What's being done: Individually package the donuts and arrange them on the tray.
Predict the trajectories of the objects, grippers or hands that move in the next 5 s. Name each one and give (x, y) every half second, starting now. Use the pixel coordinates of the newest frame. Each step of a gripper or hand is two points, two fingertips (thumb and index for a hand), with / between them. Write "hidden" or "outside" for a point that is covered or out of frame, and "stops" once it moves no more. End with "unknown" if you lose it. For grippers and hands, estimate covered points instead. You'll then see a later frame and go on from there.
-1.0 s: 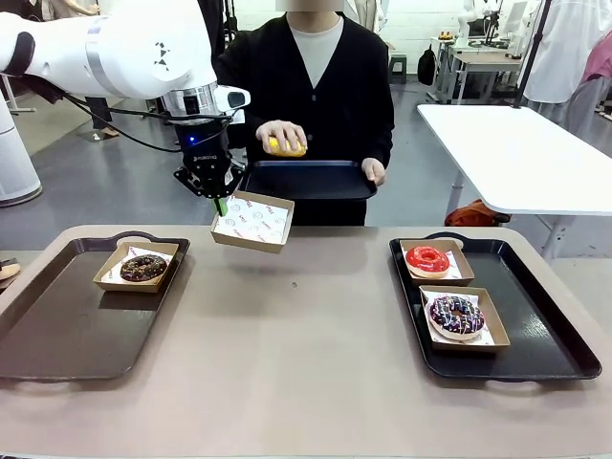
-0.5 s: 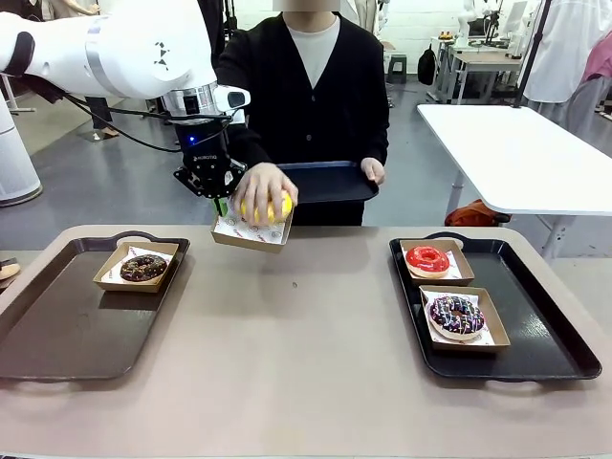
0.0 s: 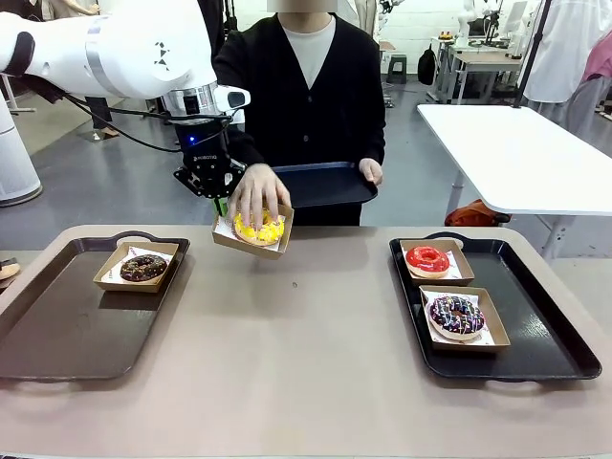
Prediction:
paper-lined cardboard box: (253, 225) (253, 225) (253, 225) (253, 225) (229, 232) (204, 239) (180, 246) (124, 258) (90, 268) (89, 273) (90, 273)
yellow frosted donut: (259, 228) (261, 227) (261, 227) (261, 227) (237, 234) (213, 241) (189, 249) (136, 260) (103, 270) (102, 275) (103, 276)
small black serving tray: (309, 185) (298, 187) (290, 188) (282, 188) (297, 186) (312, 184) (327, 182) (383, 169) (426, 159) (455, 156) (484, 157)
hand on the left: (289, 207)/(274, 223) (241, 187)/(236, 190) (234, 183)/(229, 190) (228, 178)/(221, 190) (240, 179)/(233, 191) (252, 181)/(246, 191) (265, 183)/(258, 191) (333, 172)/(332, 183) (395, 165)/(397, 176) (447, 166)/(451, 175) (490, 167)/(497, 176)
hand on the right: (369, 179)/(375, 186) (361, 184)/(365, 189) (351, 185)/(357, 190) (342, 186)/(349, 190) (354, 181)/(361, 186) (365, 176)/(373, 181) (376, 171)/(384, 177) (411, 155)/(420, 158) (434, 142)/(440, 144) (442, 138)/(443, 141) (456, 139)/(454, 142)
robot's left gripper: (223, 214)/(222, 214) (223, 214)/(222, 214) (223, 214)/(222, 214) (223, 214)/(222, 214) (223, 214)/(222, 214) (224, 215)/(223, 215) (152, 230)/(151, 230) (75, 247)/(74, 247) (53, 260)/(52, 260) stops

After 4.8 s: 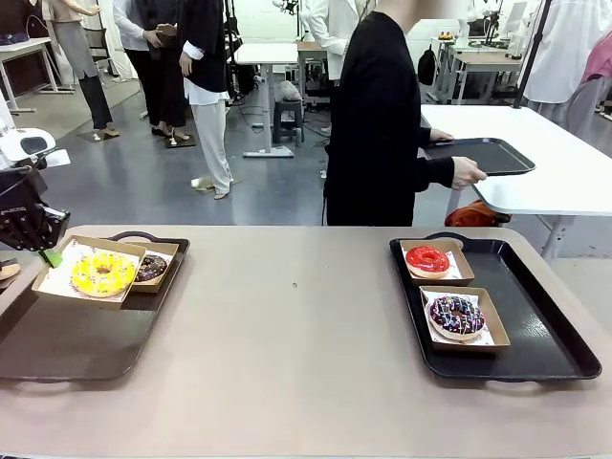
paper-lined cardboard box: (89, 273) (91, 274) (94, 303) (95, 319) (95, 326) stops
yellow frosted donut: (102, 274) (103, 277) (106, 305) (108, 321) (106, 326) stops
small black serving tray: (475, 157) (497, 157) (517, 162) (526, 172) stops
hand on the left: (479, 167)/(486, 177) (507, 165)/(514, 175) (527, 174)/(534, 182) (537, 181)/(543, 189) stops
hand on the right: (451, 139)/(449, 142) (464, 139)/(460, 142) (487, 142)/(481, 144) (495, 150)/(488, 153) stops
robot's left gripper: (55, 264)/(54, 265) (56, 268)/(55, 268) (61, 295)/(60, 295) (67, 311)/(59, 312) (75, 306)/(52, 309) (77, 287)/(34, 292) (63, 256)/(17, 260) (62, 253)/(15, 258) (62, 253)/(15, 258) (63, 242)/(19, 252) (7, 160)/(3, 204)

